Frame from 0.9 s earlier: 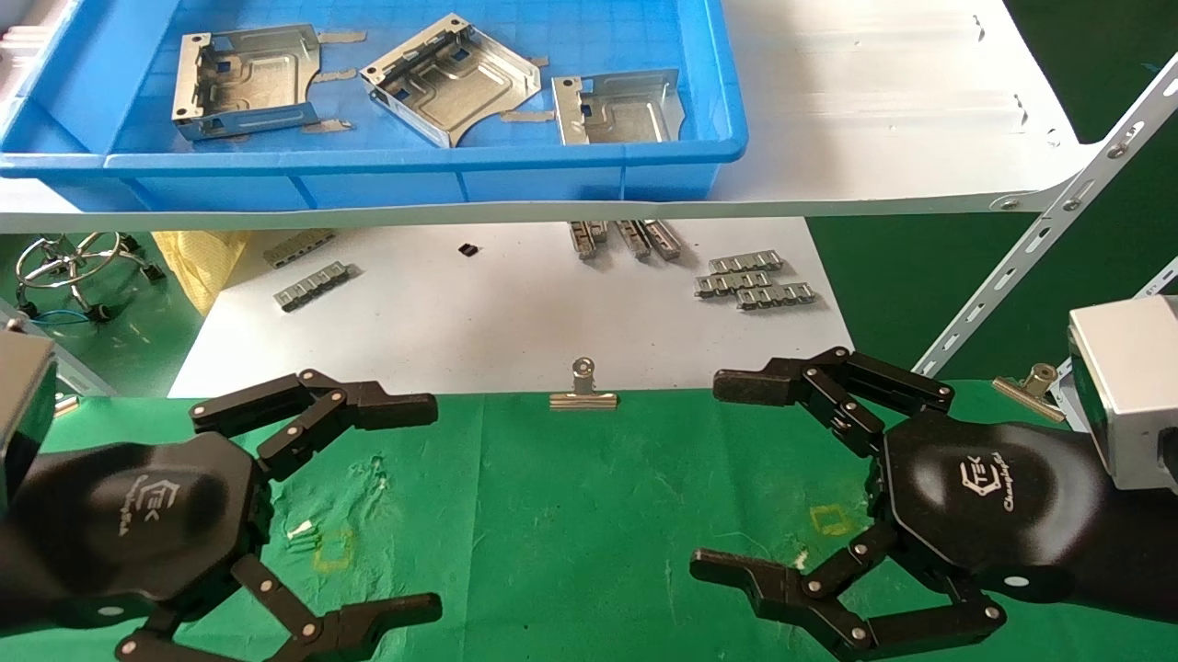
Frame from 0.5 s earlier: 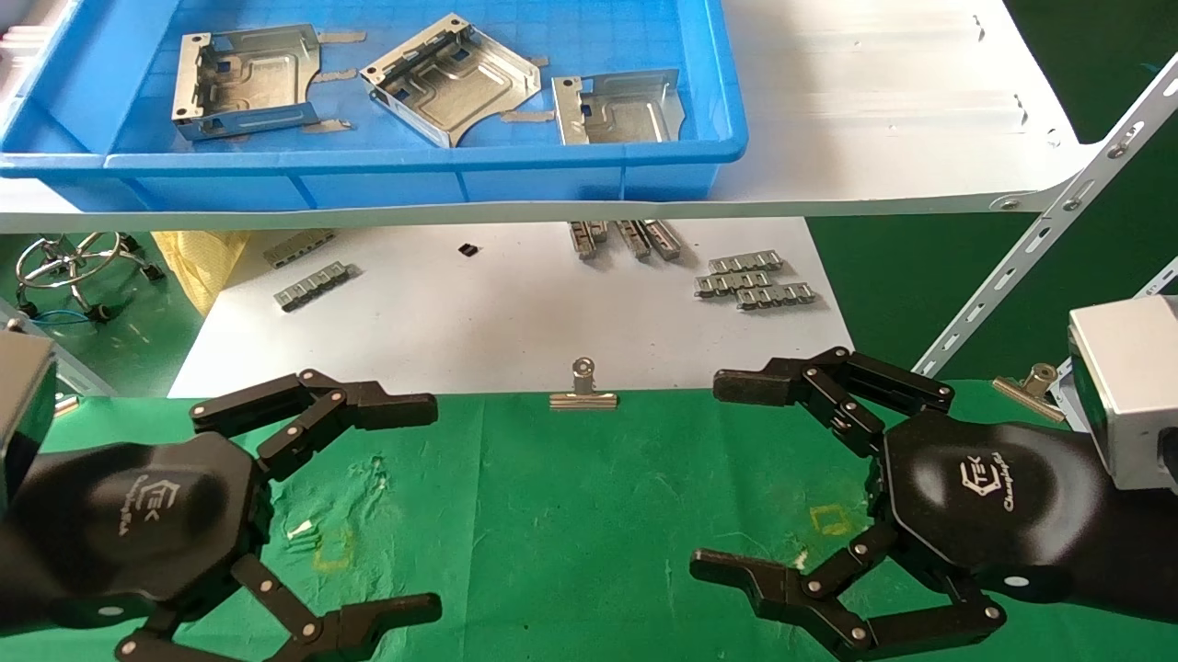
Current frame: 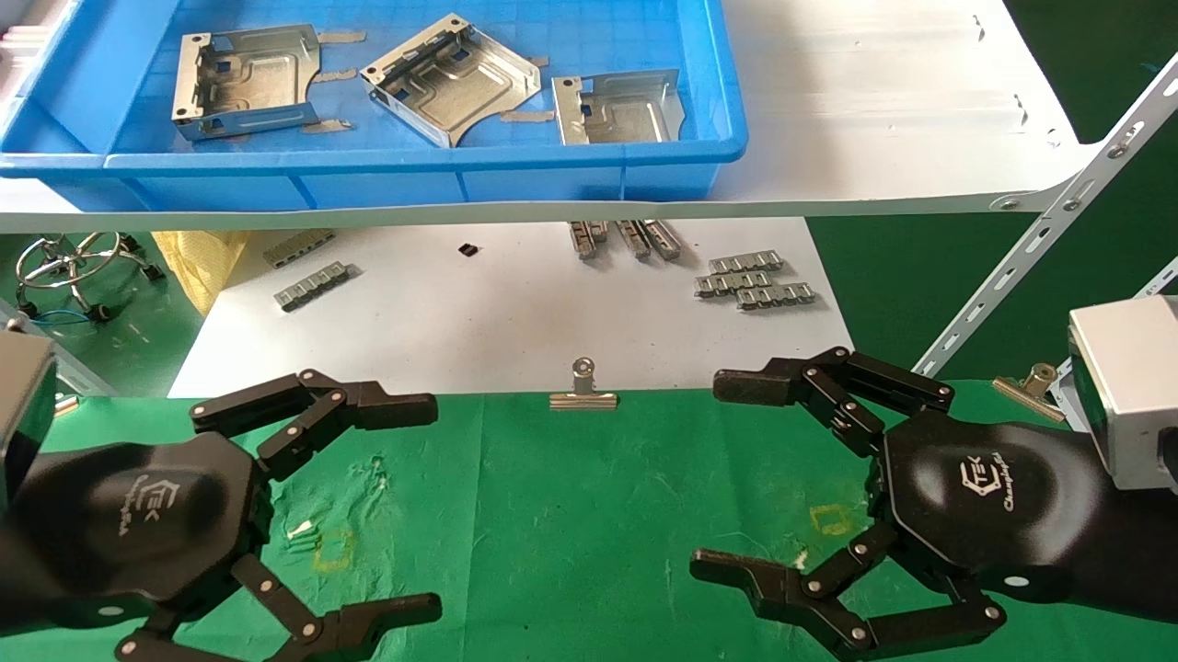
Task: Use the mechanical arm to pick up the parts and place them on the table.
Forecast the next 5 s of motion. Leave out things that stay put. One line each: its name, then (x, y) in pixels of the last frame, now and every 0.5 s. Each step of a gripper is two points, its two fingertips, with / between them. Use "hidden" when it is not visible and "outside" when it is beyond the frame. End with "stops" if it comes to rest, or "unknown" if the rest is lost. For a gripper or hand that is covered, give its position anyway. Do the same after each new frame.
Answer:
silver sheet-metal bracket: (453, 81) (453, 81) (453, 81) (453, 81) (453, 81) (453, 81) (453, 81) (453, 81) (453, 81) (459, 58) (476, 58)
robot's left gripper: (395, 620)/(402, 455) (395, 620)/(402, 455) (395, 620)/(402, 455) (395, 620)/(402, 455) (418, 494)/(412, 350) (483, 92)/(434, 7) (461, 74)/(407, 9) (444, 92)/(394, 37) (432, 97)/(398, 60) (425, 49)/(412, 35) outside
robot's right gripper: (645, 568)/(662, 397) (645, 567)/(662, 397) (637, 552)/(653, 405) (623, 515)/(634, 431) (620, 482)/(623, 458) (621, 474)/(622, 466) (621, 474)/(622, 466) (621, 474)/(622, 466) (621, 474)/(622, 466) (620, 480)/(623, 459) (622, 510)/(632, 434)

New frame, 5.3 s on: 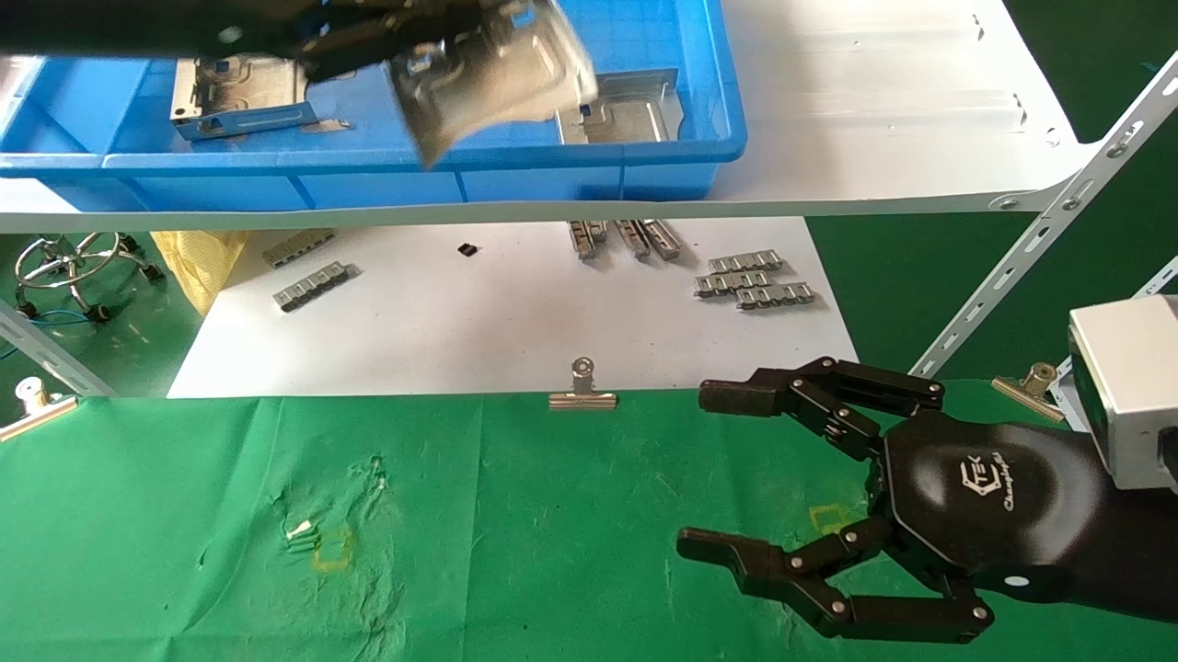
silver sheet-metal bracket: (490, 70) (416, 217) (298, 531) (291, 563) (341, 552) stops
robot's left gripper: (441, 29)/(436, 14) (360, 213)/(358, 194) (296, 486)/(299, 471) (303, 519)/(307, 506) (323, 500)/(326, 480) (343, 465)/(338, 418) (352, 481)/(342, 403) (380, 495)/(370, 399) (397, 514)/(389, 403) (400, 557)/(399, 422) (395, 626)/(403, 458)
robot's right gripper: (629, 535)/(643, 416) (643, 563)/(659, 399) stops

